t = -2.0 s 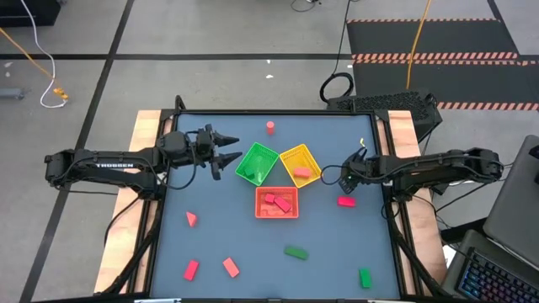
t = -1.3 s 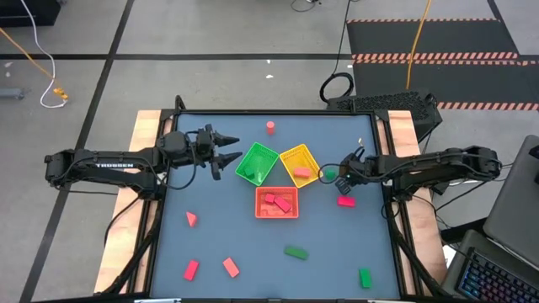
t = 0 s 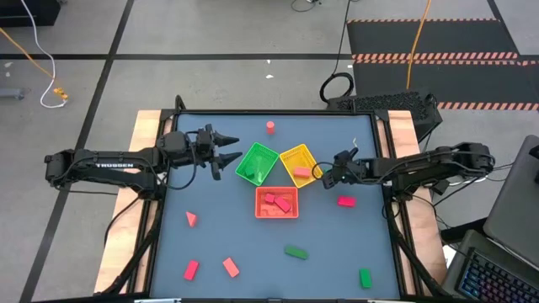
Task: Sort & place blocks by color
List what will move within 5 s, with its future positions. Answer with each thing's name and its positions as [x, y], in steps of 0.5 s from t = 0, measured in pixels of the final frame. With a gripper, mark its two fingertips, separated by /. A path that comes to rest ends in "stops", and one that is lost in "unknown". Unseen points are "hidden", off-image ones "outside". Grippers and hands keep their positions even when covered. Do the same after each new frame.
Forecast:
small green block: hidden hidden hidden [332, 162] [313, 158] [283, 151] [266, 157] [264, 163] [264, 168] stops
robot's right gripper: [324, 173]/[334, 169] [325, 174]/[335, 170] [332, 171]/[339, 168] [334, 168]/[339, 165] [315, 155]/[319, 151] [283, 155]/[286, 150] [263, 157]/[266, 153] [263, 160]/[268, 153] [257, 158]/[262, 149] [281, 158]/[286, 147] [324, 181]/[330, 170]

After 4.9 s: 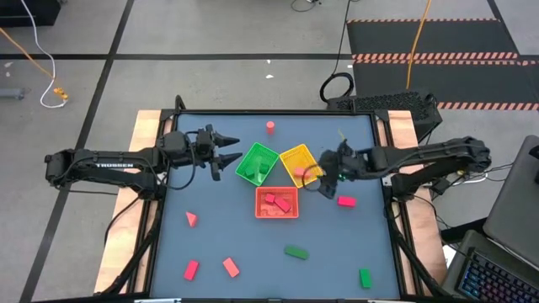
red rectangular block: [346, 201] hidden hidden hidden hidden [293, 199] [286, 203] [274, 209] stops
robot's right gripper: [317, 176]/[322, 165] [343, 196]/[348, 185] [346, 207]/[351, 191] [343, 208]/[346, 195] [341, 207]/[343, 201] [297, 204]/[298, 197] [284, 206]/[285, 199] [284, 207]/[287, 190] [303, 223]/[305, 208] [305, 247]/[309, 233] [299, 261]/[302, 247]

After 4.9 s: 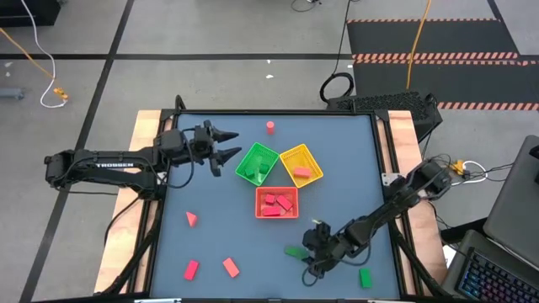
long green block: [296, 252] [293, 243] [290, 235] [278, 204] [266, 172] [263, 160] stops
robot's left gripper: [239, 135]/[241, 148] [240, 138]/[242, 151] [242, 153]/[243, 166] [242, 160]/[243, 173] [241, 160]/[243, 173] [240, 160]/[243, 173] [240, 161]/[243, 173] [240, 158]/[243, 171] stops
robot's right gripper: [302, 260]/[305, 245] [298, 254]/[300, 243] [291, 235]/[292, 229] [270, 175]/[271, 169] [260, 161]/[261, 157] [259, 161]/[261, 150] [263, 129]/[270, 119] stops

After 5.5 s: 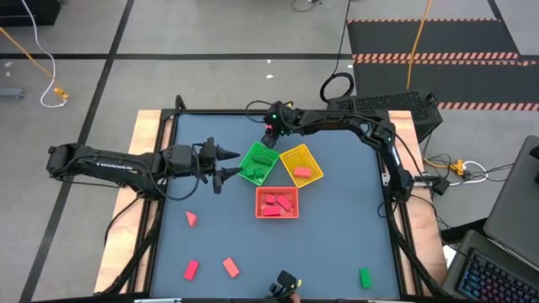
salmon cylinder block: [269, 128] [270, 127] [291, 138] [299, 151] [300, 157] stops
robot's left gripper: [240, 155]/[243, 168] [240, 157]/[243, 170] [240, 159]/[242, 171] [240, 158]/[242, 171] [239, 159]/[242, 171] [232, 166]/[236, 177] [215, 178]/[224, 186] [189, 211]/[201, 219] [184, 215]/[196, 222] [182, 216]/[194, 222] [189, 213]/[200, 219]
robot's right gripper: [266, 131]/[270, 126] [269, 130]/[272, 126] [291, 144]/[294, 138] [306, 162]/[310, 156] [295, 163]/[303, 149] [297, 173]/[303, 159] [295, 156]/[301, 142] [297, 154]/[303, 138] stops

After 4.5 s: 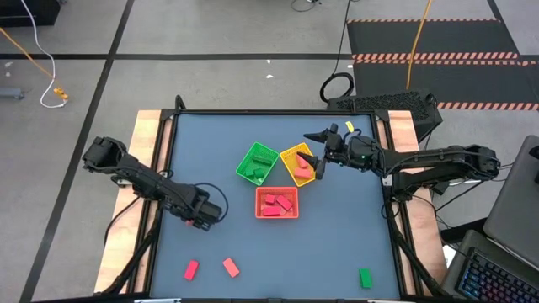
salmon triangular block: [191, 219] [191, 220] [191, 222] [190, 223] [201, 221] hidden [289, 148] [292, 157] stops
robot's left gripper: [182, 216]/[194, 222] [189, 213]/[200, 219] [193, 217]/[197, 220] [192, 220]/[197, 223] [216, 212]/[219, 214] [261, 149]/[263, 152] [294, 145]/[295, 148] [295, 149]/[297, 153] [291, 142]/[297, 154] [262, 171]/[266, 181] [225, 213]/[230, 222]
robot's right gripper: [298, 151]/[304, 135] [298, 151]/[304, 135] [298, 151]/[304, 135] [298, 151]/[304, 135] [298, 151]/[304, 135] [298, 151]/[304, 135] [318, 137]/[328, 122] [321, 138]/[331, 124] stops

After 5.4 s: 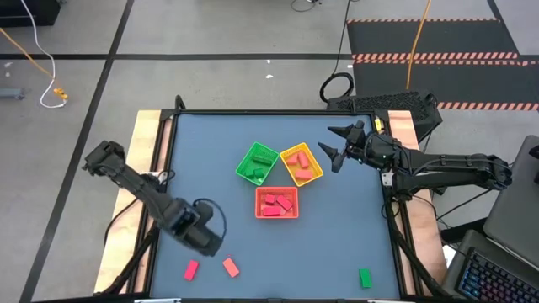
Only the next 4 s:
red rectangular block: [191, 269] [191, 269] [191, 269] [191, 269] [189, 271] [194, 267] [217, 241] [242, 212] [264, 186]
robot's left gripper: [196, 236]/[206, 242] [188, 261]/[198, 265] [187, 266]/[197, 270] [186, 263]/[196, 266] [186, 263]/[194, 265] [191, 261]/[198, 265] [217, 232]/[223, 235] [250, 202]/[253, 204] [267, 173]/[270, 178]

